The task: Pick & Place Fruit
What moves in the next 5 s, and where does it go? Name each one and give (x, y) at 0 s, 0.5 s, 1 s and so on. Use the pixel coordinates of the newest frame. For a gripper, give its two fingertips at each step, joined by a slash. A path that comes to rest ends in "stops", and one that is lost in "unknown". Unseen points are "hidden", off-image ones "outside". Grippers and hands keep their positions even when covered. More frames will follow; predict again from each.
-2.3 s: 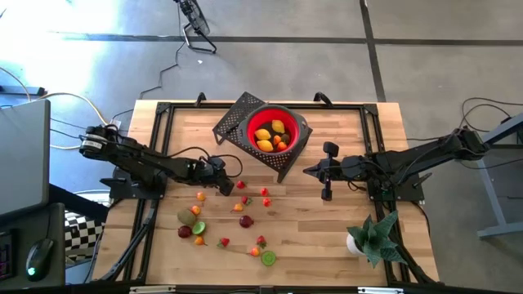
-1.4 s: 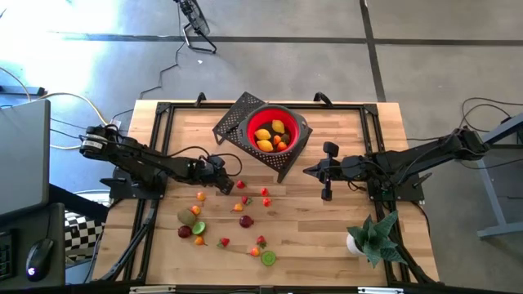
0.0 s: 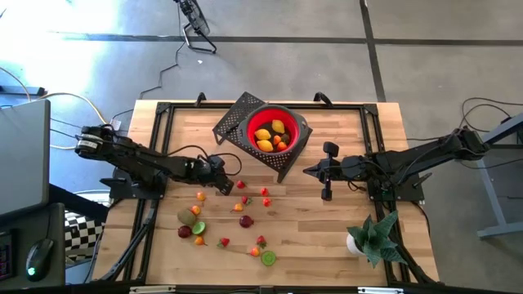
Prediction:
yellow-orange cherry: hidden (231, 172) (238, 154) (246, 132) (257, 114) (268, 119) (270, 123) (280, 132) stops
robot's left gripper: (224, 176)/(229, 180) (231, 173)/(235, 177) (234, 152)/(236, 155) (235, 122)/(237, 128) (261, 109)/(264, 115) (272, 119)/(275, 124) (273, 121)/(275, 126) (272, 118)/(277, 128) (271, 116)/(276, 126) (258, 139)/(258, 141) (228, 167)/(228, 168)

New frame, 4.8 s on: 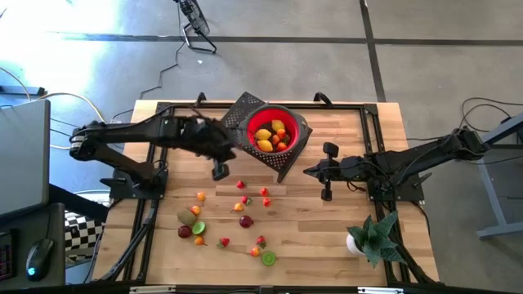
robot's left gripper: (235, 157)/(235, 158) (230, 177)/(230, 177) (214, 183)/(214, 183) (200, 187)/(200, 188) (193, 178)/(194, 187) (195, 186)/(193, 199) (201, 189)/(199, 201) stops

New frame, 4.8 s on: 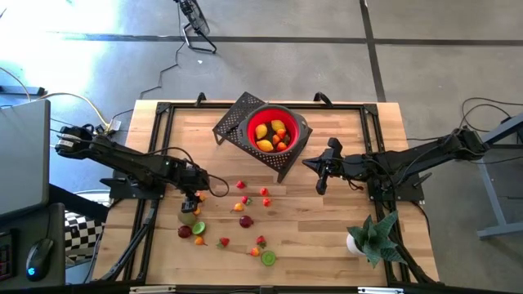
yellow-orange cherry: (201, 196) (201, 196) (201, 196) (201, 196) (201, 197) (202, 197) (205, 196) (222, 187) (239, 163) (245, 149) (261, 130)
robot's left gripper: (202, 191)/(201, 202) (202, 189)/(202, 201) (201, 191)/(200, 202) (201, 191)/(201, 202) (201, 193)/(201, 202) (201, 194)/(201, 201) (207, 196)/(206, 203) (226, 185)/(226, 193) (242, 158)/(243, 167) (248, 148)/(250, 156) (264, 126)/(267, 133)

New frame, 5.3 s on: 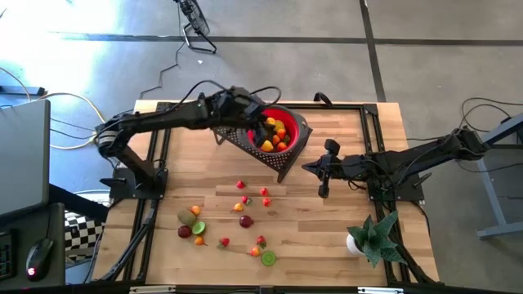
yellow-orange cherry: (270, 122) (270, 118) (271, 118) (272, 123) (271, 132) stops
robot's left gripper: (270, 119)/(274, 125) (269, 114)/(273, 120) (270, 117)/(274, 123) (269, 117)/(274, 124) (271, 111)/(277, 121) (275, 116)/(277, 121) (273, 128)/(273, 129) (248, 148)/(248, 149) (232, 171)/(232, 171) (220, 172)/(220, 173) (210, 171)/(210, 172)
robot's right gripper: (302, 166)/(302, 166) (303, 166)/(303, 166) (303, 166)/(303, 166) (303, 166)/(303, 166) (303, 166)/(303, 166) (303, 167)/(303, 167) (303, 170)/(303, 170) (303, 169)/(303, 169) (302, 169)/(302, 169) (299, 166)/(299, 166) (283, 171)/(283, 171)

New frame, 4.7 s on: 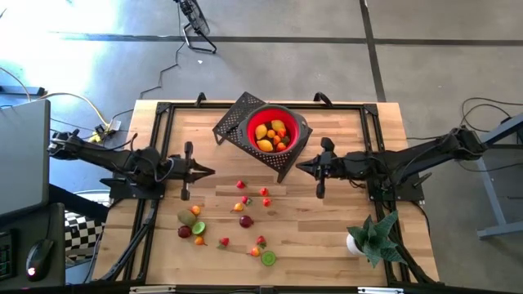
robot's right gripper: (297, 165)/(297, 165) (274, 180)/(274, 180) (270, 198)/(270, 198) (270, 208)/(269, 203) (268, 208)/(268, 198) (269, 206)/(269, 196) (268, 206)/(268, 197) (271, 207)/(273, 200) (269, 207)/(271, 199) stops

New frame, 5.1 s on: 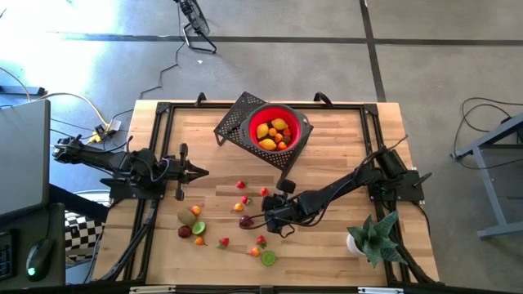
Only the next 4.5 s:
small red fruit: hidden (266, 201) (262, 193) (258, 178) (254, 162) (255, 147) (262, 136) (270, 125) stops
robot's right gripper: (268, 204)/(269, 202) (268, 203)/(268, 202) (268, 192)/(268, 192) (266, 185)/(266, 185) (261, 173)/(261, 173) (263, 132)/(263, 132) (273, 119)/(273, 119) (272, 129)/(272, 129) (268, 127)/(271, 124) (270, 126)/(273, 121)

